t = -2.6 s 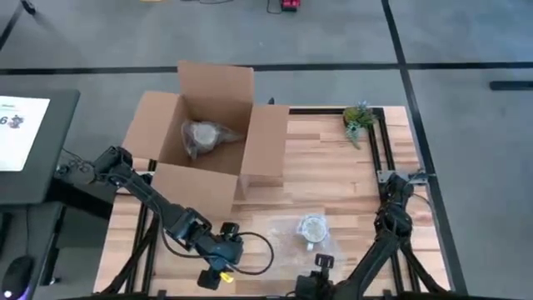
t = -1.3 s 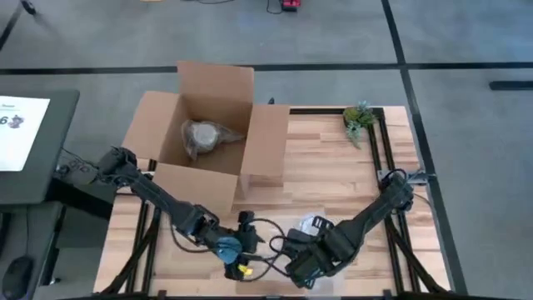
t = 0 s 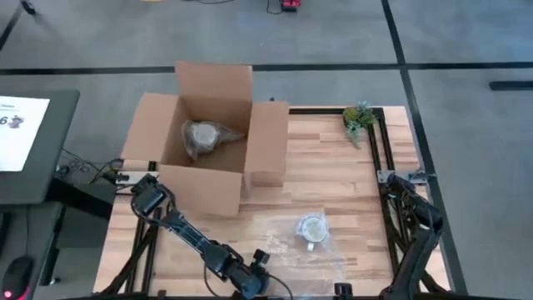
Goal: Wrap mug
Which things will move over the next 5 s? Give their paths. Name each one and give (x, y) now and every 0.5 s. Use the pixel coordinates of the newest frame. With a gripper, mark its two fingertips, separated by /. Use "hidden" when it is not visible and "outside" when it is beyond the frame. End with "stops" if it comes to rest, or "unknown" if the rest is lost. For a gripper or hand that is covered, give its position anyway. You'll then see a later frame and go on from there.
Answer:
clear bubble wrap sheet: (303, 253) (304, 251) (308, 245) (312, 240) (314, 238) (315, 237) (320, 240) (322, 240) (321, 237) stops
left gripper: (268, 288)/(265, 292) (280, 276)/(278, 280) (293, 253)/(292, 257) (300, 235)/(300, 239) (303, 227)/(303, 232) (305, 222)/(306, 226) (303, 223)/(304, 230) (284, 224)/(283, 238) (257, 228)/(253, 245) (227, 223)/(219, 239) (217, 209)/(213, 226)
right gripper: outside outside (316, 294)/(318, 297) (319, 282)/(319, 287) (318, 265)/(318, 270) (315, 250)/(314, 254) (303, 238)/(303, 242) (301, 224)/(301, 229) (299, 217)/(301, 223) (288, 221)/(291, 226) (284, 218)/(286, 223)

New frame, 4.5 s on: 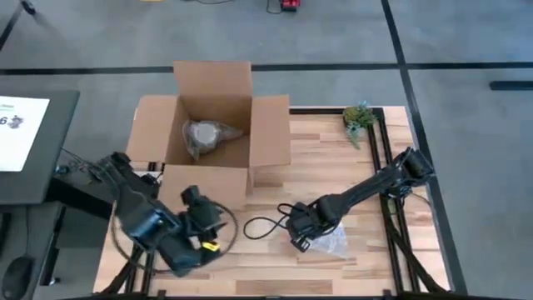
left gripper: (227, 223)/(219, 239) (217, 209)/(213, 226) (217, 212)/(215, 228) (217, 215)/(216, 230) (218, 218)/(219, 232) (221, 221)/(223, 235) (222, 223)/(225, 235) (224, 223)/(227, 236) (227, 223)/(230, 237) (229, 222)/(232, 235) (231, 221)/(233, 233)
right gripper: (288, 221)/(291, 226) (284, 218)/(286, 223) (283, 219)/(285, 224) (281, 219)/(284, 224) (282, 218)/(284, 223) (284, 213)/(287, 220) (283, 210)/(287, 217) (290, 209)/(294, 219) (298, 206)/(302, 219) stops

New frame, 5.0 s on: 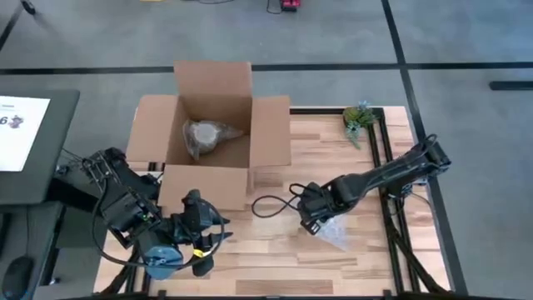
left gripper: (231, 221)/(233, 233) (233, 220)/(235, 233) (234, 220)/(237, 232) (235, 221)/(238, 234) (236, 223)/(239, 235) (236, 223)/(238, 236) (236, 223)/(238, 236) (247, 231)/(250, 244) (282, 231)/(283, 246) (309, 210)/(306, 229) (313, 207)/(309, 226)
right gripper: (299, 206)/(304, 218) (289, 205)/(293, 214) (280, 204)/(284, 210) (286, 205)/(289, 210) (285, 208)/(290, 216) (294, 207)/(299, 219) (308, 207)/(313, 222) (326, 215)/(329, 233) (338, 228)/(338, 245) (332, 229)/(331, 242) (330, 233)/(329, 243)

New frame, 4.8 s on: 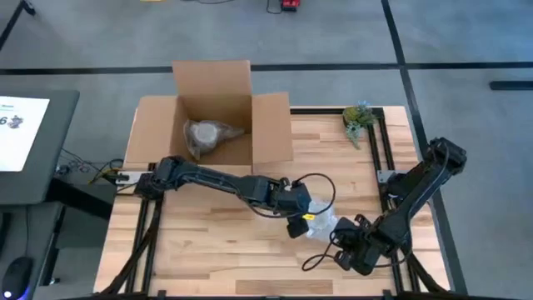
white mug: (318, 217) (321, 223) (323, 229) (324, 235) (323, 235) (322, 235) (322, 236) (320, 234) (318, 234) hidden hidden
clear bubble wrap sheet: (319, 220) (322, 225) (324, 231) (325, 237) (324, 239) (323, 241) (322, 243) (322, 242) stops
left gripper: (311, 205)/(307, 225) (316, 210)/(312, 228) (320, 216)/(316, 233) (324, 222)/(319, 238) (324, 222)/(319, 239) (323, 222)/(319, 238) (322, 223)/(318, 240) (315, 217)/(311, 237) (301, 222)/(299, 238) (285, 225)/(283, 243) (286, 223)/(283, 245)
right gripper: (331, 232)/(330, 242) (329, 235)/(328, 244) (327, 239)/(326, 247) (325, 249)/(324, 257) (325, 258)/(324, 266) (331, 265)/(328, 276) (326, 244)/(326, 259) (326, 234)/(325, 249) (313, 227)/(314, 242) (305, 227)/(306, 238) (306, 234)/(308, 242)

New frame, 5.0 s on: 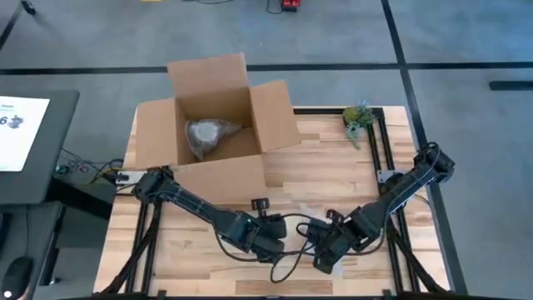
left gripper: (286, 223)/(283, 245) (289, 225)/(283, 247) (278, 219)/(273, 242) (268, 214)/(264, 237) (259, 209)/(256, 233) (260, 209)/(256, 234) (260, 210)/(257, 237) (260, 212)/(255, 240) (257, 215)/(249, 239) stops
right gripper: (306, 234)/(308, 242) (311, 239)/(312, 247) (306, 234)/(308, 242) (301, 230)/(303, 237) (300, 225)/(301, 232) (311, 223)/(313, 232) (309, 225)/(311, 233) (311, 218)/(314, 227) (306, 218)/(309, 227) (304, 221)/(306, 229) (309, 221)/(311, 229)

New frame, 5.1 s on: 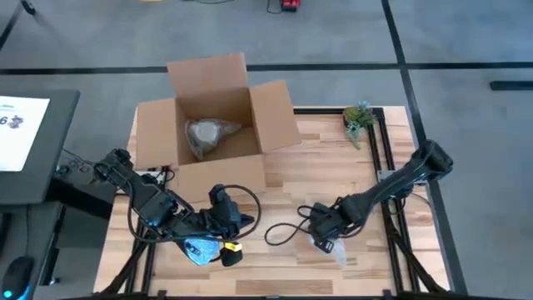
white mug: (323, 232) hidden (324, 232) (322, 232) (321, 232) (323, 232) (324, 232) (323, 238) (321, 247) (321, 216) (322, 185)
clear bubble wrap sheet: (326, 235) (326, 232) (326, 232) (325, 231) (323, 231) (321, 227) (325, 227) (325, 230) (321, 237) (324, 208) (326, 178)
open cardboard box: (217, 130) (217, 130) (217, 130) (217, 130) (217, 130) (217, 130) (217, 130) (217, 130) (217, 130) (241, 155) (265, 179)
bubble-wrapped mug: (208, 135) (208, 135) (208, 135) (208, 135) (208, 135) (208, 135) (208, 135) (208, 135) (208, 135) (231, 154) (254, 173)
left gripper: (255, 218)/(246, 238) (256, 219)/(247, 238) (256, 221)/(247, 235) (257, 221)/(248, 234) (257, 223)/(249, 233) (259, 222)/(255, 225) (244, 161)/(241, 165) (231, 137)/(227, 152) (238, 154)/(234, 172) (254, 181)/(251, 196) (270, 209)/(267, 219)
right gripper: (309, 221)/(311, 229) (300, 221)/(302, 228) (313, 220)/(316, 228) (300, 220)/(302, 227) (312, 211)/(316, 221) (309, 235)/(312, 245) (306, 237)/(310, 249) (321, 236)/(319, 252) (325, 242)/(317, 261) (325, 212)/(317, 230) (325, 182)/(317, 199)

